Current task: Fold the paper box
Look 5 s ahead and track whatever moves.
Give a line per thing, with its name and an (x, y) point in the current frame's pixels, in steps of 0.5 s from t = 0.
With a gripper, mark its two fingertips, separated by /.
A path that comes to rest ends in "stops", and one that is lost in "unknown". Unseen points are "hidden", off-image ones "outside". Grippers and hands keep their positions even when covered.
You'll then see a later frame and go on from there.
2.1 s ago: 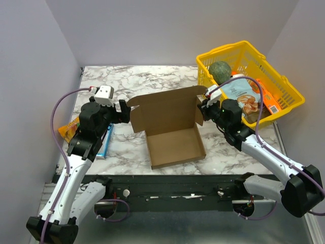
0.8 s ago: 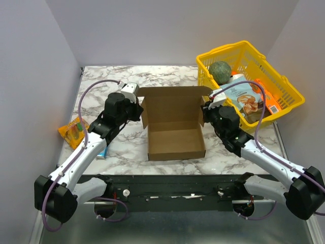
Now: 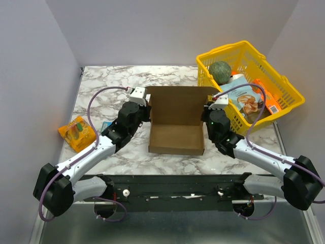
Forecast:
brown cardboard box: (178, 120) (178, 122) (178, 124) (180, 126) (180, 132) (181, 131) (181, 130) (182, 132) (183, 134) stops
robot's left gripper: (151, 106)/(151, 106) (153, 109)/(153, 109) (155, 111)/(155, 111) (154, 126)/(154, 126) (155, 135)/(155, 135) (156, 136)/(156, 136) (156, 136)/(156, 136) (148, 141)/(160, 144) (149, 149)/(162, 155) (150, 148)/(161, 156) (153, 133)/(165, 139)
robot's right gripper: (205, 104)/(205, 104) (205, 106)/(205, 106) (205, 108)/(205, 108) (203, 120)/(207, 120) (201, 133)/(214, 133) (195, 149)/(203, 141) (183, 128)/(191, 123) (183, 134)/(191, 133) stops

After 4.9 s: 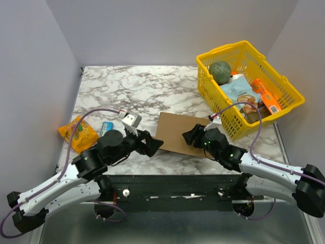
brown cardboard box: (183, 135) (183, 136) (184, 138) (186, 139) (187, 139) (183, 138) (176, 143) (168, 148) stops
robot's left gripper: (151, 134)/(163, 141) (151, 128)/(158, 130) (157, 139)/(160, 140) (153, 137)/(162, 140) (151, 131)/(164, 135) (148, 129)/(162, 132) (138, 130)/(151, 130) (134, 136)/(145, 133) (134, 138)/(145, 135) (136, 141)/(147, 138) (144, 143)/(151, 140)
robot's right gripper: (184, 133)/(192, 134) (184, 135)/(193, 136) (184, 138)/(193, 139) (188, 137)/(202, 138) (205, 137)/(220, 141) (200, 141)/(214, 145) (191, 147)/(197, 149) (192, 150)/(195, 152) (197, 151)/(197, 151) stops

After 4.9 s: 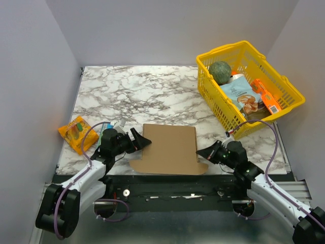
brown cardboard box: (169, 149) (172, 149) (170, 146) (169, 147) (170, 147) (172, 146) (177, 144) (176, 139) (174, 135) (174, 137) (174, 139)
robot's left gripper: (142, 144)/(151, 140) (147, 141)/(153, 138) (146, 136)/(152, 132) (144, 139)/(150, 133) (145, 139)/(150, 134) (145, 139)/(150, 134) (140, 135)/(147, 129) (127, 129)/(139, 128) (122, 119)/(135, 121) (117, 114)/(132, 120) (127, 114)/(139, 126)
robot's right gripper: (199, 151)/(199, 151) (198, 148)/(206, 150) (180, 156)/(191, 145) (162, 167)/(173, 150) (160, 169)/(168, 153) (166, 163)/(172, 153) (170, 158)/(174, 152) (172, 156)/(173, 153) (170, 139)/(170, 138) (166, 134)/(166, 134) (170, 133)/(170, 133)

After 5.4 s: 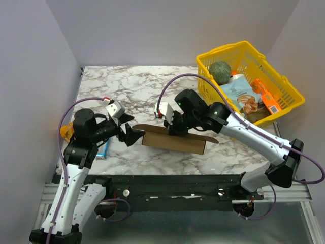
brown cardboard box: (175, 139) (174, 139) (174, 137) (173, 135) (173, 133) (174, 132) (175, 130) (175, 127) (176, 125) stops
robot's left gripper: (135, 117)/(145, 131) (137, 122)/(142, 128) (139, 125)/(139, 126) (140, 126)/(140, 126) (139, 125)/(139, 125) (142, 123)/(142, 123) (144, 122)/(144, 122) (145, 119)/(145, 119) (146, 117)/(146, 117) stops
robot's right gripper: (169, 133)/(169, 133) (169, 133)/(169, 133) (168, 131)/(168, 131) (168, 129)/(168, 129) (166, 127)/(166, 127) (168, 125)/(168, 125) (168, 125)/(171, 118) (181, 122)/(194, 110) (203, 118)/(217, 110) (209, 118)/(214, 115) (209, 118)/(209, 118)

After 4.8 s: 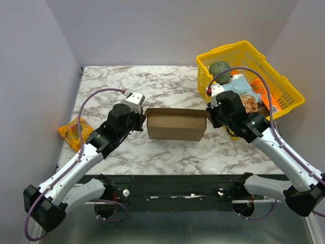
brown cardboard box: (177, 125) (177, 124) (176, 123) (176, 123) (176, 123) (176, 120) (177, 120) (177, 120) (177, 119) (177, 117) (177, 116)
robot's left gripper: (146, 117)/(146, 117) (147, 115)/(147, 115) (147, 115)/(147, 115) (147, 114)/(147, 114) (147, 114)/(147, 114) (149, 109)/(149, 109) (150, 108)/(150, 108) (150, 109)/(150, 109) (150, 105)/(150, 105) (151, 104)/(151, 104) (149, 109)/(149, 109)
robot's right gripper: (210, 117)/(211, 117) (207, 117)/(207, 117) (205, 115)/(205, 115) (206, 116)/(206, 116) (206, 119)/(206, 119) (206, 120)/(206, 120) (206, 119)/(206, 119) (206, 119)/(206, 119) (206, 118)/(206, 118) (206, 118)/(206, 118) (200, 122)/(211, 118)

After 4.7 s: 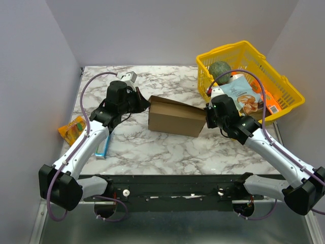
robot's left gripper: (151, 103)/(151, 103) (148, 109)/(148, 109) (147, 109)/(147, 109) (148, 108)/(148, 108) (148, 108)/(148, 108) (153, 104)/(153, 104) stops
robot's right gripper: (206, 118)/(206, 118) (198, 123)/(212, 117) (183, 123)/(191, 116) (178, 111)/(186, 106) (180, 110)/(188, 107) stops

